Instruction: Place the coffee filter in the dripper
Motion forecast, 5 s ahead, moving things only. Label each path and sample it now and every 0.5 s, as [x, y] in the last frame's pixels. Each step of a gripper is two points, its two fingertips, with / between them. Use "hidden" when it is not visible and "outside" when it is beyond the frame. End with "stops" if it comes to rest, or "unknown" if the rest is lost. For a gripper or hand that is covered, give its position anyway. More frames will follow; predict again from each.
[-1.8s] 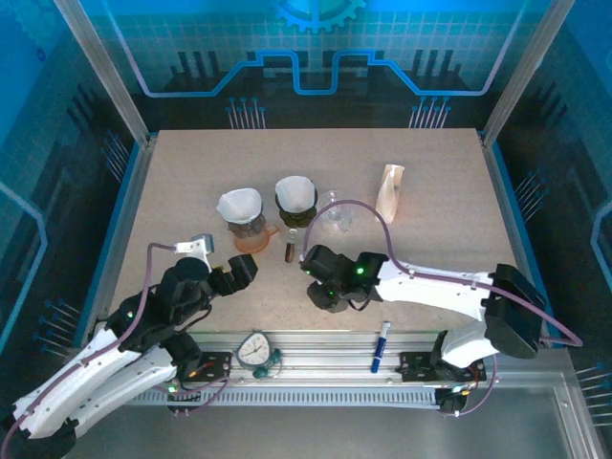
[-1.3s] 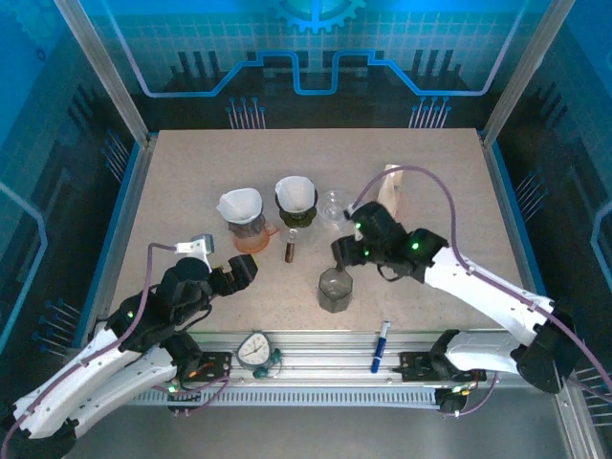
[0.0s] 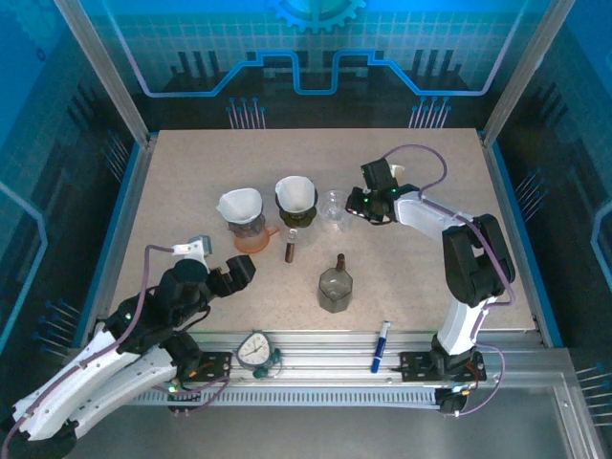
clear glass dripper: [336, 209] [340, 212] [360, 219] [359, 241] [344, 266] [338, 274] stops
robot's right gripper: [350, 206]/[355, 208] [357, 208]/[357, 208] [383, 211]/[383, 211] [371, 245]/[371, 245] [356, 260]/[356, 260] [356, 264]/[356, 264] [355, 256]/[375, 256] [376, 199]/[394, 200] [385, 183]/[395, 182] [387, 188]/[396, 187] [392, 188]/[392, 188]

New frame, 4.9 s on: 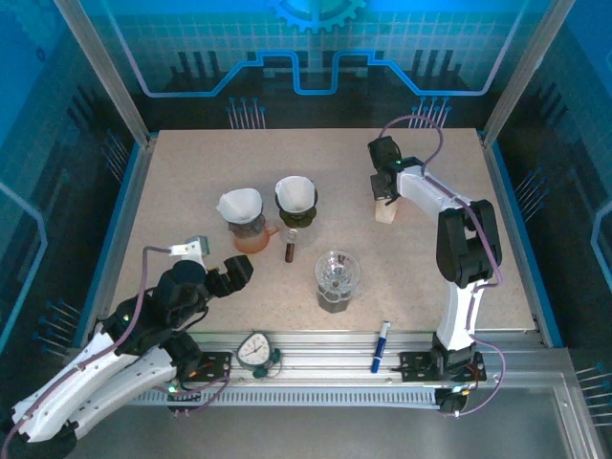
white paper coffee filter: [386, 191] [392, 197] [387, 215] [375, 241] [362, 267] [350, 268] [343, 267] [344, 267] [345, 268] [347, 272] [335, 273]
robot's left gripper: [219, 268]/[248, 259] [219, 268]/[248, 259] [219, 268]/[248, 259] [220, 267]/[249, 259] [223, 268]/[251, 260] [229, 268]/[256, 260] [236, 268]/[262, 261] [247, 269]/[272, 263] [254, 269]/[278, 264] [255, 269]/[280, 263] [262, 268]/[285, 262]
robot's right gripper: [392, 188]/[392, 188] [400, 189]/[400, 189] [396, 204]/[396, 204] [379, 245]/[379, 245] [371, 253]/[371, 253] [355, 252]/[355, 252] [350, 253]/[350, 253] [339, 255]/[339, 255] [343, 248]/[343, 248] [345, 250]/[345, 250] [340, 258]/[340, 258]

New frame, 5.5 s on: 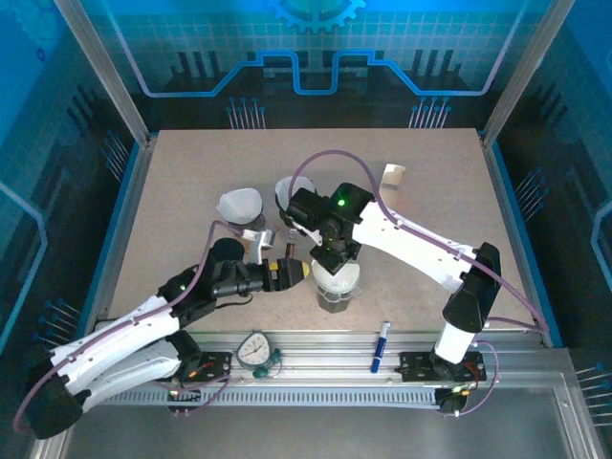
robot's left gripper: [292, 270]/[308, 269] [298, 277]/[315, 276] [301, 272]/[316, 272] [304, 274]/[316, 273] [305, 274]/[316, 274] [305, 275]/[317, 274] [305, 275]/[317, 274] [305, 275]/[317, 274] [306, 263]/[321, 263] stops
robot's right gripper: [337, 260]/[337, 260] [337, 258]/[337, 258] [336, 261]/[336, 261] [335, 261]/[336, 261] [336, 263]/[355, 248] [342, 261]/[365, 249] [338, 272]/[362, 257] [336, 276]/[360, 261] stops

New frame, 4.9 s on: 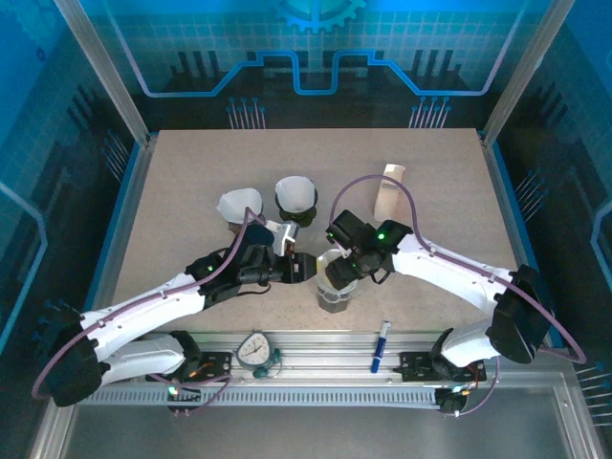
robot's right gripper: [338, 277]/[361, 263] [338, 277]/[361, 263] [339, 271]/[364, 256] [351, 271]/[375, 259] [335, 263]/[360, 248] [331, 259]/[355, 244] [338, 269]/[362, 254] [338, 274]/[361, 258] [341, 264]/[366, 249] [348, 256]/[375, 243] [351, 251]/[379, 238]

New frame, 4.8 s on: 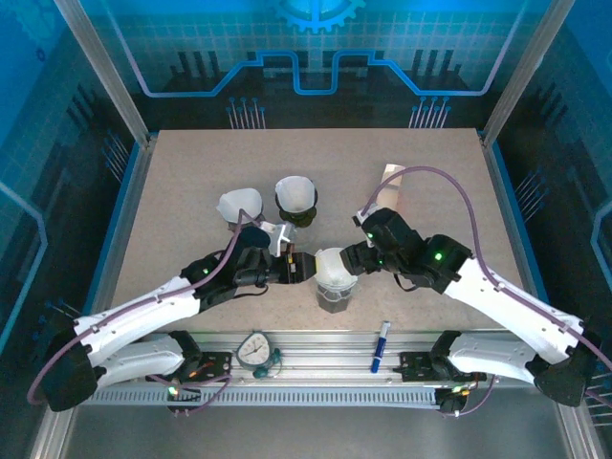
orange cup with lined grey dripper: [246, 221] [246, 221] [246, 221] [246, 221] [246, 221] [246, 221] [247, 221] [254, 220] [261, 220] [273, 222] [281, 224]
lined green dripper on wooden-handled glass cup: [295, 209] [295, 209] [295, 209] [295, 209] [295, 209] [295, 209] [296, 209] [299, 209] [303, 210] [314, 211] [322, 212]
robot's left gripper: [304, 265]/[318, 265] [297, 260]/[315, 260] [265, 249]/[282, 247] [219, 231]/[229, 223] [202, 227]/[207, 215] [217, 222]/[219, 212] [231, 220]/[232, 213] [240, 223]/[242, 217] [250, 224]/[251, 218] [262, 227]/[263, 222] [272, 230]/[274, 225]
robot's right gripper: [349, 253]/[377, 240] [353, 250]/[382, 237] [362, 253]/[391, 243] [366, 255]/[396, 245] stops

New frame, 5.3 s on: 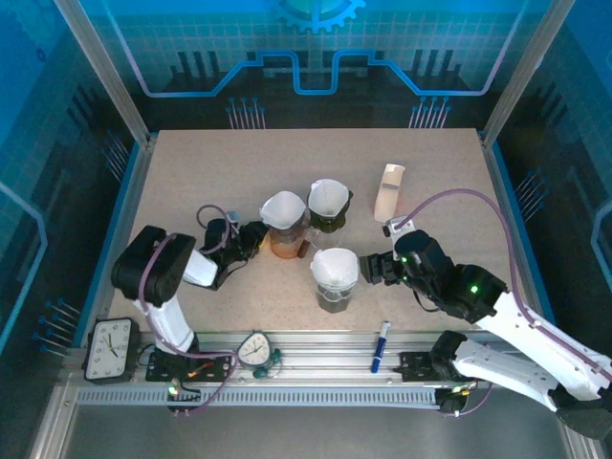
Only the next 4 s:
robot's left gripper: [265, 235]/[268, 229] [220, 224]/[240, 204] [184, 221]/[218, 210] [184, 223]/[216, 216] [188, 217]/[220, 211] stops
robot's right gripper: [366, 257]/[396, 247] [366, 252]/[403, 242] [361, 245]/[398, 234] [370, 239]/[408, 231] [397, 217]/[434, 218] [399, 220]/[432, 217] [399, 215]/[432, 212] stops

